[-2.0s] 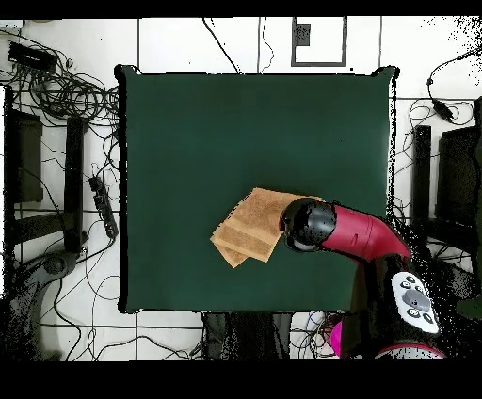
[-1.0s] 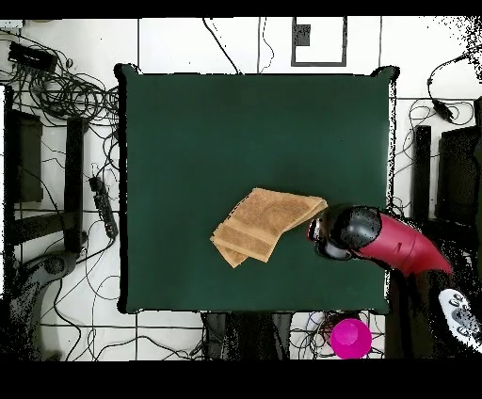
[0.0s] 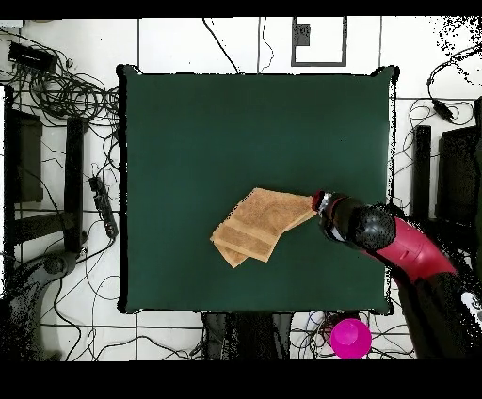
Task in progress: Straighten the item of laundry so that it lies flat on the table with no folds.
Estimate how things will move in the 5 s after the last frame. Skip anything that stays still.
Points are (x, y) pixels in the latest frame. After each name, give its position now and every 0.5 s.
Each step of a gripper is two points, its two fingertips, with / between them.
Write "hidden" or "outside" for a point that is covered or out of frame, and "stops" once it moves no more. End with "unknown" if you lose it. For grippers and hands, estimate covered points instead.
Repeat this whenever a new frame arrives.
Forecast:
robot gripper: (313, 205)/(319, 191) (306, 202)/(312, 190) (297, 198)/(304, 186) (274, 209)/(278, 196) (274, 218)/(277, 205) (283, 220)/(286, 205) (290, 222)/(293, 208) (292, 224)/(295, 209) (294, 228)/(297, 213) (295, 235)/(298, 220) (297, 234)/(300, 219)

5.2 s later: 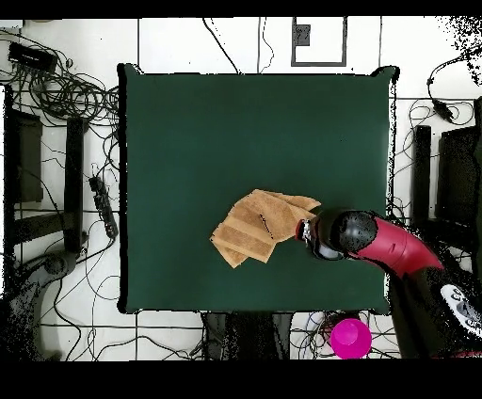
tan towel: (261, 224) (262, 224) (262, 223) (261, 223) (261, 222) (260, 222) (258, 222) (258, 222) (263, 218) (272, 209) (279, 200)
robot gripper: (298, 234)/(301, 219) (304, 227)/(307, 214) (304, 225)/(308, 211) (301, 219)/(306, 206) (303, 207)/(306, 199) (297, 202)/(300, 198) (289, 202)/(291, 198) (286, 200)/(288, 196) (291, 187)/(292, 183) (295, 166)/(296, 162) (296, 151)/(296, 147)

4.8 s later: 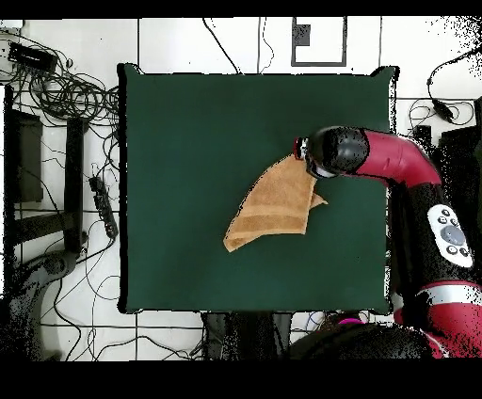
tan towel: (278, 202) (280, 197) (280, 190) (280, 184) (279, 179) (279, 176) (275, 173) (266, 168) (260, 164) stops
robot gripper: (297, 153)/(297, 149) (295, 147)/(295, 143) (289, 138)/(288, 135) (283, 131)/(283, 127) (283, 125)/(282, 122) (284, 124)/(283, 120) (275, 125)/(275, 122) (250, 124)/(250, 121) (234, 123)/(234, 120) (236, 123)/(236, 120) (240, 127)/(240, 124)

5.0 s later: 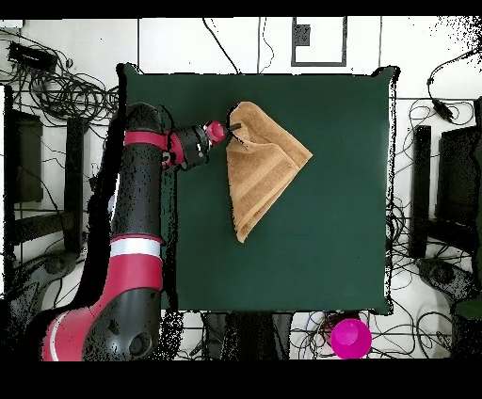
robot gripper: (240, 127)/(240, 124) (241, 127)/(240, 124) (244, 126)/(242, 122) (249, 123)/(245, 121) (283, 128)/(280, 121) (311, 150)/(310, 136) (338, 164)/(339, 146) (336, 160)/(338, 142) (310, 159)/(312, 142) (287, 157)/(288, 140) (272, 163)/(272, 146)

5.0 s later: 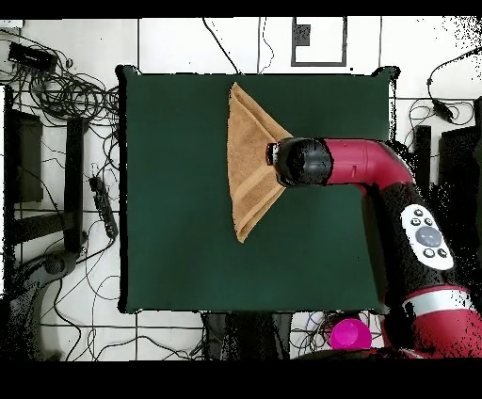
robot gripper: (272, 163)/(272, 146) (267, 166)/(267, 149) (276, 169)/(276, 152) (284, 171)/(284, 154) (287, 175)/(287, 159) stops

